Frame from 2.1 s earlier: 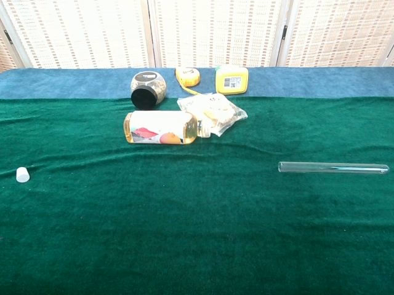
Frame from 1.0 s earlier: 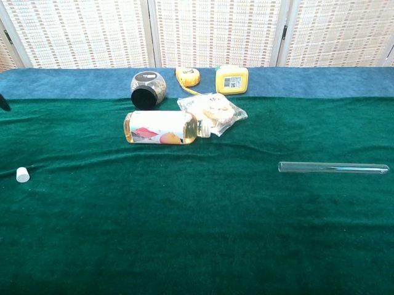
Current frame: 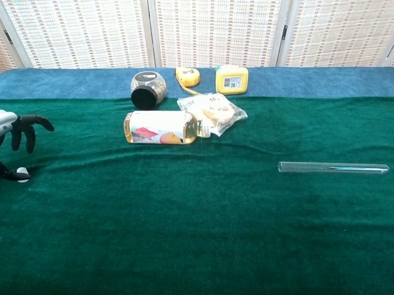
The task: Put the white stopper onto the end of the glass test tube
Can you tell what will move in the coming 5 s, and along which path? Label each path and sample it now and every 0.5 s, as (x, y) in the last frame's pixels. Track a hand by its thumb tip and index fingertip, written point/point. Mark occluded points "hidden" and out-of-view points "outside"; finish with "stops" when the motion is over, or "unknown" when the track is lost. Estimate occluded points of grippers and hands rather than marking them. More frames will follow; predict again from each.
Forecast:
white stopper: (23, 175) (21, 172) (20, 164) (18, 162) (16, 163) (18, 162) (18, 162) (18, 162) (18, 162) (17, 161) (13, 147)
left robot hand: (30, 177)/(53, 130) (24, 174)/(45, 128) (21, 162)/(39, 120) (17, 157)/(35, 114) (11, 158)/(31, 114) (6, 161)/(21, 132) (15, 165)/(23, 148) (17, 165)/(23, 155) (17, 164)/(23, 156) (17, 163)/(21, 155) (12, 148)/(16, 141)

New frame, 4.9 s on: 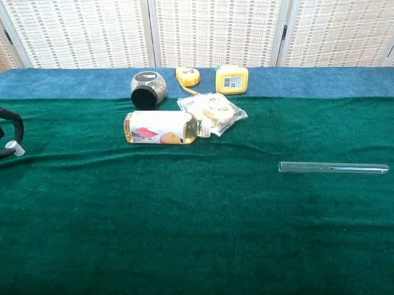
white stopper: (15, 148) (7, 141) (9, 151) (9, 153) (8, 154) (7, 153) (13, 120) (45, 90) (80, 82) (100, 84) (105, 81)
glass test tube: (334, 168) (334, 168) (334, 168) (334, 168) (332, 168) (330, 168) (314, 150) (248, 132) (204, 132) (190, 130) (182, 125)
left robot hand: (14, 150)/(18, 143) (4, 143)/(9, 134) (7, 153)/(12, 144) (7, 155)/(12, 146) (6, 157)/(10, 148) (5, 155)/(9, 146) (8, 121)/(13, 113) (37, 91)/(43, 81) (71, 83)/(78, 72) (92, 84)/(98, 74) (97, 81)/(103, 71)
right robot hand: outside (393, 140)/(379, 115) (361, 165)/(348, 151) (347, 170)/(337, 158) (342, 173)/(334, 163) (340, 173)/(331, 163) (324, 157)/(318, 145) (261, 144)/(257, 131) (218, 145)/(216, 133) (205, 143)/(202, 131) (197, 139)/(194, 127)

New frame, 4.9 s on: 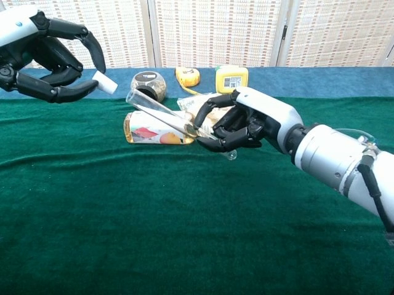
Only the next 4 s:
white stopper: (105, 82) (105, 77) (106, 78) (107, 80) (108, 81) (107, 87) (129, 109) (169, 160) (169, 173)
glass test tube: (183, 125) (177, 122) (174, 120) (171, 120) (166, 118) (164, 120) (186, 129) (221, 161) (220, 166)
left robot hand: (97, 83)/(103, 73) (97, 77)/(102, 67) (98, 78)/(104, 68) (99, 80)/(105, 69) (102, 81)/(108, 71) (101, 79)/(109, 75) (82, 90)/(103, 47) (45, 109)/(63, 63) (28, 111)/(42, 57)
right robot hand: (198, 140)/(195, 128) (193, 137)/(190, 125) (190, 136)/(187, 124) (186, 135)/(184, 123) (182, 134)/(180, 122) (181, 135)/(180, 123) (202, 140)/(199, 128) (232, 167)/(229, 157) (239, 170)/(225, 140)

